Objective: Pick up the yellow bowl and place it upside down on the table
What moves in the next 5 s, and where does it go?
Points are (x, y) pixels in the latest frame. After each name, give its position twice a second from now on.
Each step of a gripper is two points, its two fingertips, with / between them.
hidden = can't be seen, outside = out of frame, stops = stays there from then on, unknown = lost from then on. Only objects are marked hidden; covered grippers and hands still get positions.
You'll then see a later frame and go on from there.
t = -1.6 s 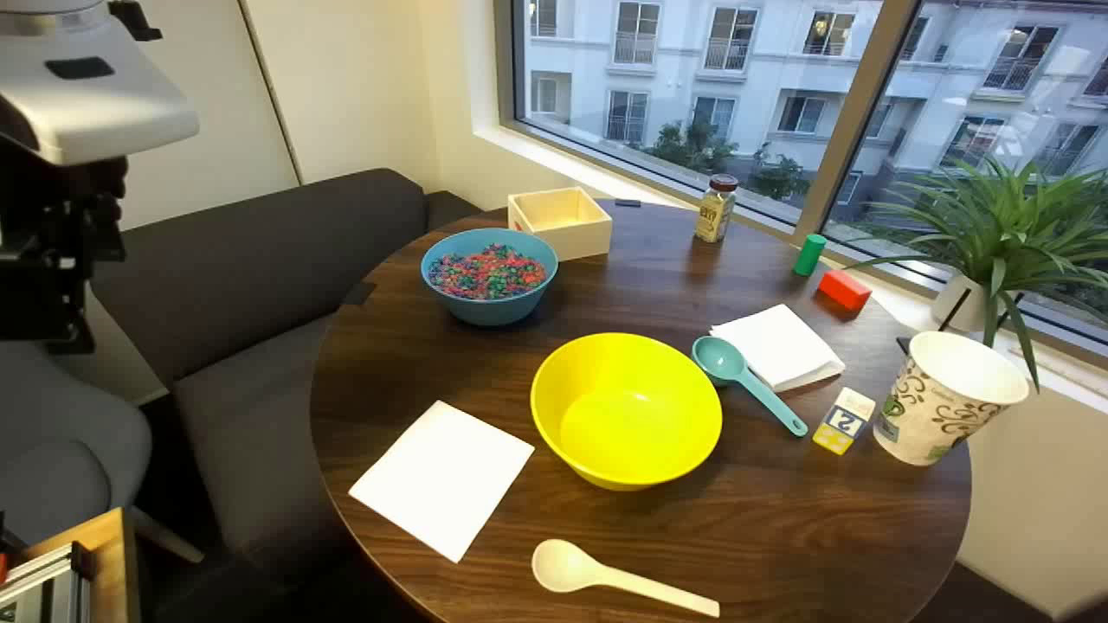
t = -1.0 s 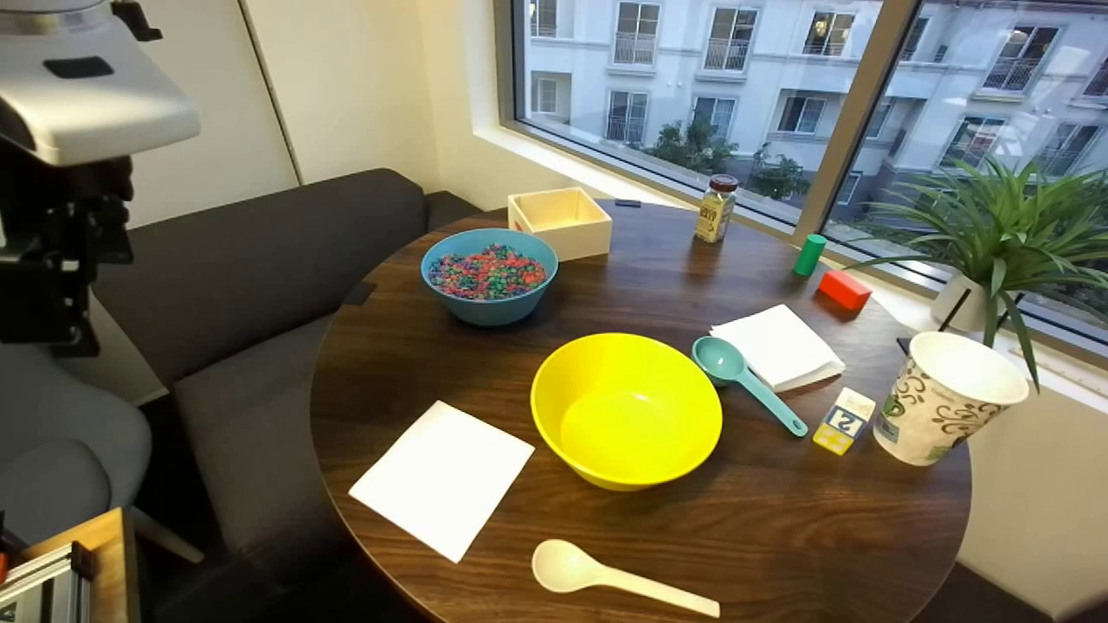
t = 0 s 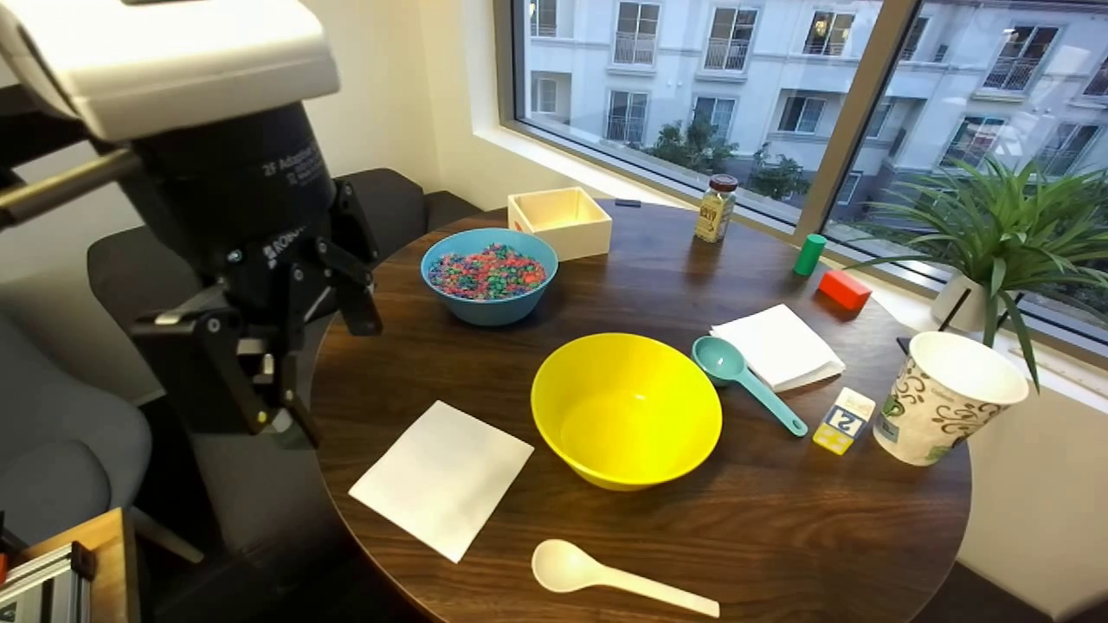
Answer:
gripper: (309, 445)/(367, 341) (320, 445)/(375, 340) (483, 469)/(480, 354) (564, 496)/(533, 390) (655, 472)/(614, 376) (684, 453)/(655, 361) (680, 431)/(654, 343) (716, 450)/(690, 353) (710, 460)/(677, 366) (702, 487)/(662, 393) (705, 515)/(666, 425)

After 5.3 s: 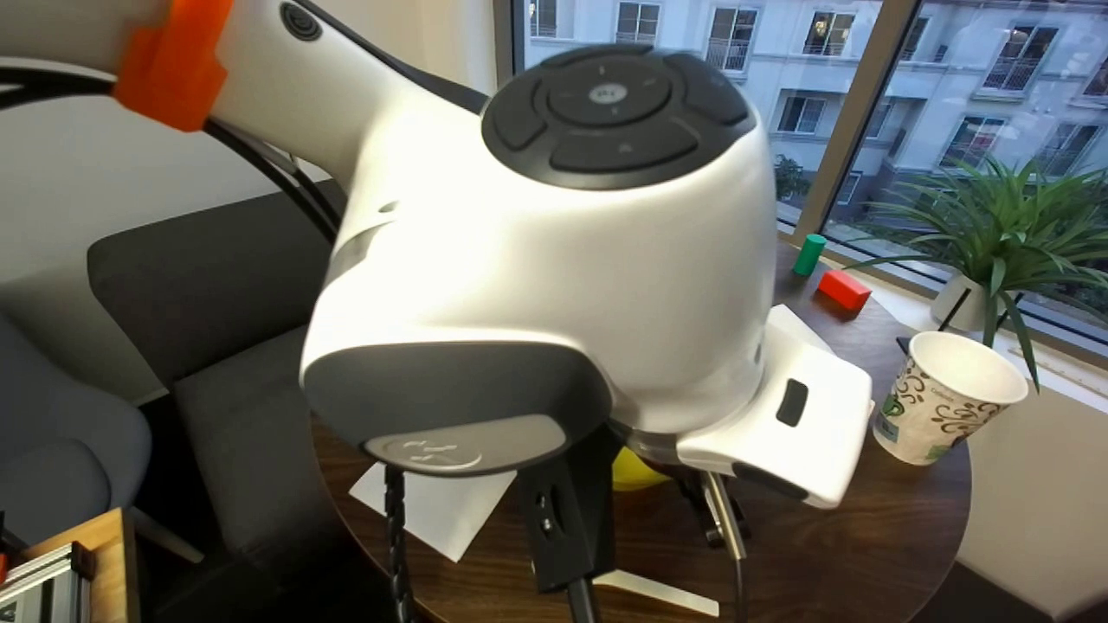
yellow bowl: (627, 410) (633, 383) (639, 357) (636, 344) (634, 349) (643, 347) (654, 336) (659, 328) (665, 321) stops
gripper: (705, 505)/(679, 446) (718, 459)/(714, 450) (716, 401)/(713, 396) (692, 356)/(688, 353) (698, 331)/(693, 330) (705, 309)/(700, 309) (699, 267)/(694, 268) (686, 247)/(681, 250) stops

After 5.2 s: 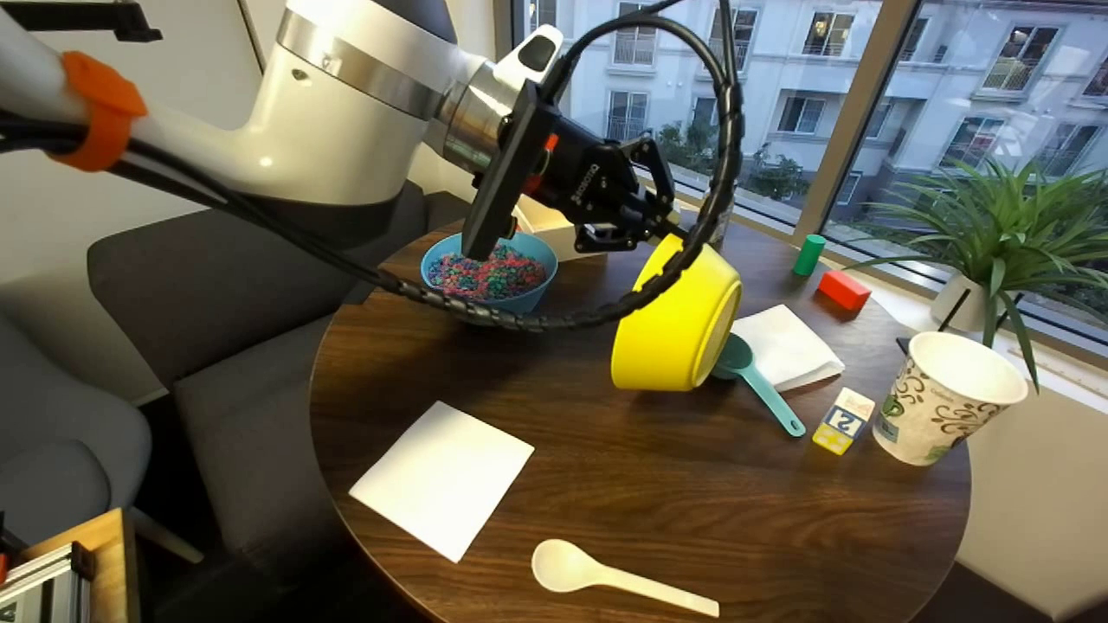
yellow bowl: (673, 315) (662, 305) (652, 315) (642, 325) (632, 336) (637, 331) (628, 333) (618, 335) (620, 337) (623, 346) (640, 357)
gripper: (694, 235)/(691, 239) (667, 217)/(664, 222) (646, 243)/(644, 248) (636, 254)/(635, 259) (629, 251)/(628, 256) (627, 245)/(626, 250) (626, 242)/(623, 255) (627, 224)/(619, 265) (622, 203)/(607, 282) (637, 211)/(616, 291) (643, 239)/(612, 310)

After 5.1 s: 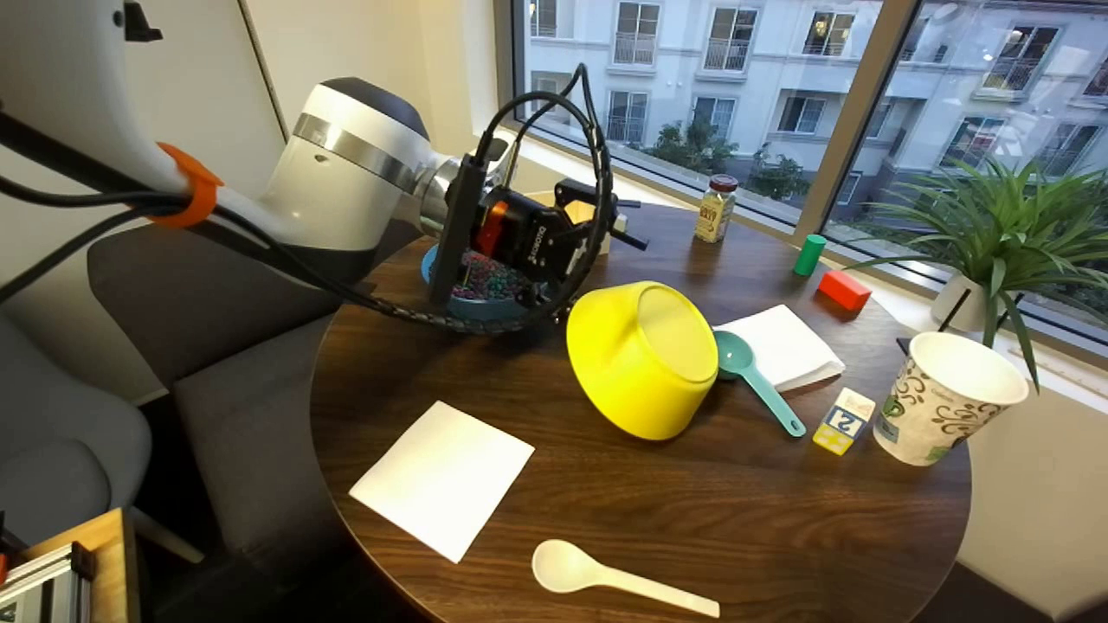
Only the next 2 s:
yellow bowl: (642, 358) (635, 365) (634, 367) (657, 401) (663, 412)
gripper: (644, 243)/(611, 313) (645, 286)/(598, 333) (643, 317)/(592, 339) (646, 327)/(595, 330) (662, 310)/(610, 310)

